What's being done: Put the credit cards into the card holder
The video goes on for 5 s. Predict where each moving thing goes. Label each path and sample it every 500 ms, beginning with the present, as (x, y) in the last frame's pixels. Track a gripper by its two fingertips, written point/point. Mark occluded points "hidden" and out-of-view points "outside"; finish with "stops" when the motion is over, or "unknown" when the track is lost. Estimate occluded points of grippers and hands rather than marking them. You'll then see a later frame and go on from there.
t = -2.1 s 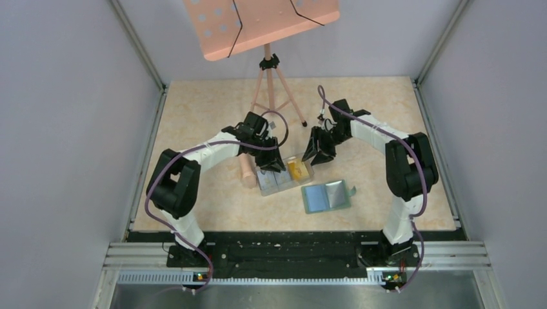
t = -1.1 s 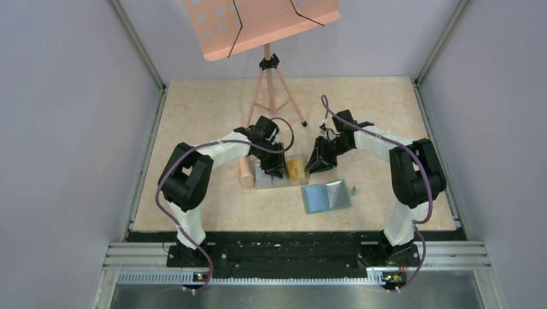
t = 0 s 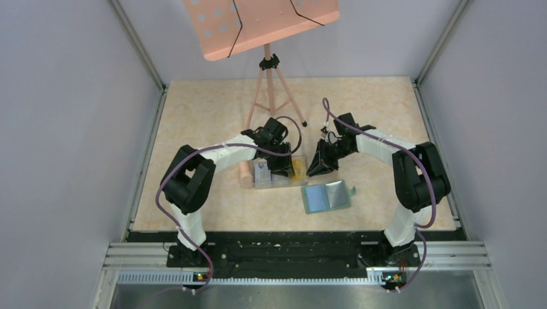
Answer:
yellow credit card: (297, 169) (297, 169) (296, 169) (296, 170) (295, 170) (295, 170) (295, 170) (294, 169) (295, 165) (296, 157) (305, 147)
robot's left gripper: (288, 175)/(294, 174) (292, 174)/(292, 174) (293, 172)/(293, 172) (294, 171)/(295, 170) (300, 167)/(304, 166) (297, 170)/(300, 170) (290, 170)/(299, 169) (301, 168)/(301, 168) (301, 163)/(301, 163) (293, 157)/(293, 157) (300, 146)/(300, 146)
robot's right gripper: (307, 174)/(309, 175) (307, 175)/(309, 176) (307, 175)/(309, 176) (308, 176)/(309, 176) (308, 176)/(309, 176) (308, 176)/(309, 176) (308, 176)/(309, 177) (308, 176)/(309, 176) (308, 166)/(311, 167) (313, 147)/(322, 153) (310, 144)/(314, 149)

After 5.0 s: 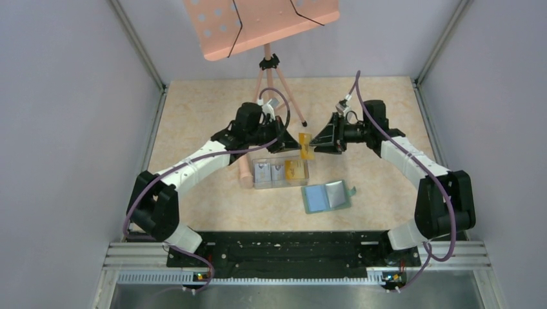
yellow credit card: (306, 146) (308, 145) (310, 146) (311, 147) (316, 160) (324, 176) (328, 184) (330, 188) (331, 192) (330, 194) (329, 196)
robot's left gripper: (300, 146)/(300, 146) (302, 143)/(302, 143) (303, 146)/(303, 146) (303, 146)/(303, 146) (291, 172)/(295, 171) (290, 196)/(292, 196) (301, 187)/(302, 187) (297, 185)/(300, 185) (297, 196)/(299, 196) (300, 200)/(300, 200) (300, 200)/(300, 200)
robot's right gripper: (310, 144)/(314, 149) (311, 144)/(313, 147) (310, 143)/(312, 146) (311, 144)/(311, 144) (317, 158)/(317, 158) (326, 176)/(326, 176) (332, 185)/(332, 185) (334, 186)/(334, 186) (332, 189)/(332, 189) (331, 190)/(331, 190) (330, 194)/(330, 194)

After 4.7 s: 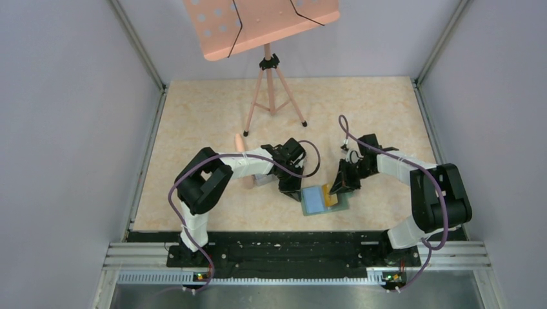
yellow credit card: (330, 195) (327, 196) (327, 196) (325, 199) (324, 201) (323, 201) (322, 199) (323, 199) (322, 200) (315, 200) (308, 200)
robot's left gripper: (300, 200)/(300, 200) (299, 200)/(299, 200) (299, 200)/(299, 200) (299, 200)/(299, 200) (299, 200)/(299, 200) (299, 200)/(299, 200) (299, 200)/(299, 200) (300, 200)/(300, 200) (300, 200)/(300, 200) (296, 202)/(296, 202) (290, 190)/(298, 191)
robot's right gripper: (331, 193)/(331, 193) (328, 195)/(328, 195) (327, 195)/(327, 195) (325, 196)/(325, 196) (325, 200)/(325, 200) (324, 199)/(324, 199) (323, 197)/(323, 197) (319, 190)/(329, 192) (319, 196)/(329, 198) (312, 201)/(315, 201) (306, 196)/(314, 198)

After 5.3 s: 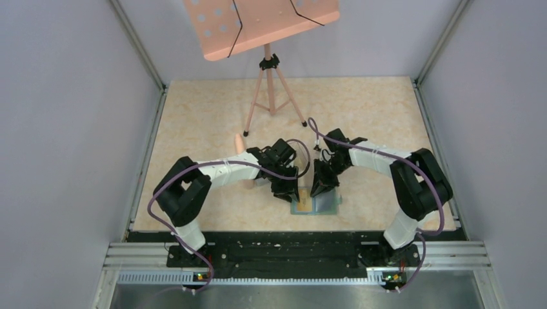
robot's left gripper: (292, 200)/(299, 200) (295, 198)/(303, 197) (296, 197)/(305, 196) (294, 199)/(305, 200) (298, 199)/(303, 199) (301, 195)/(305, 196) (306, 191)/(306, 191) (319, 197)/(326, 197) (329, 197)/(337, 197) (298, 155)/(307, 153) (278, 156)/(286, 152)
robot's right gripper: (311, 195)/(312, 196) (312, 198)/(312, 198) (313, 200)/(313, 200) (312, 201)/(312, 201) (312, 201)/(312, 201) (312, 201)/(312, 201) (316, 186)/(316, 186) (335, 171)/(335, 171) (338, 171)/(338, 171) (326, 153)/(327, 153) (300, 142)/(300, 142)

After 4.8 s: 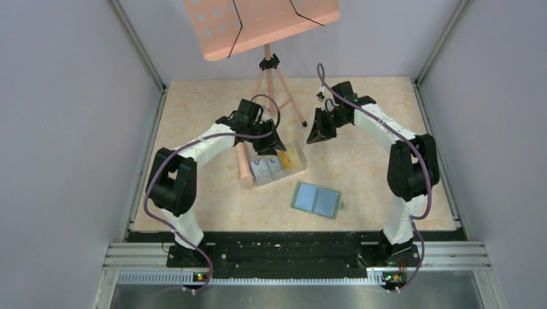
robot's left gripper: (277, 153)/(285, 149) (278, 159)/(286, 156) (280, 163)/(287, 160) (283, 162)/(283, 162) (283, 161)/(283, 161) (283, 157)/(286, 157) (277, 162)/(284, 160) (281, 164)/(284, 164) stops
robot's right gripper: (307, 142)/(307, 142) (298, 152)/(298, 152) (297, 156)/(297, 156) (296, 158)/(296, 158) stops

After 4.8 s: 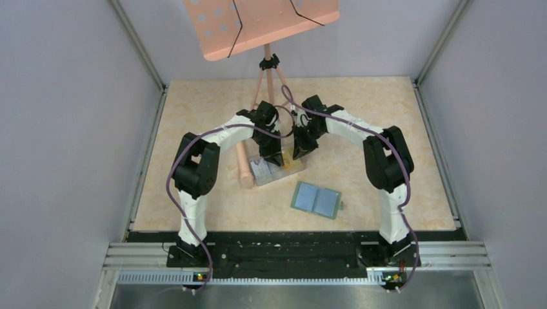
robot's left gripper: (281, 165)/(283, 164) (281, 163)/(282, 163) (282, 159)/(284, 159) (280, 162)/(284, 161) (282, 164)/(282, 164) (285, 165)/(285, 165) (286, 165)/(286, 165) (287, 166)/(287, 166) (288, 165)/(288, 165) (286, 157)/(290, 156) (286, 156)/(291, 154)

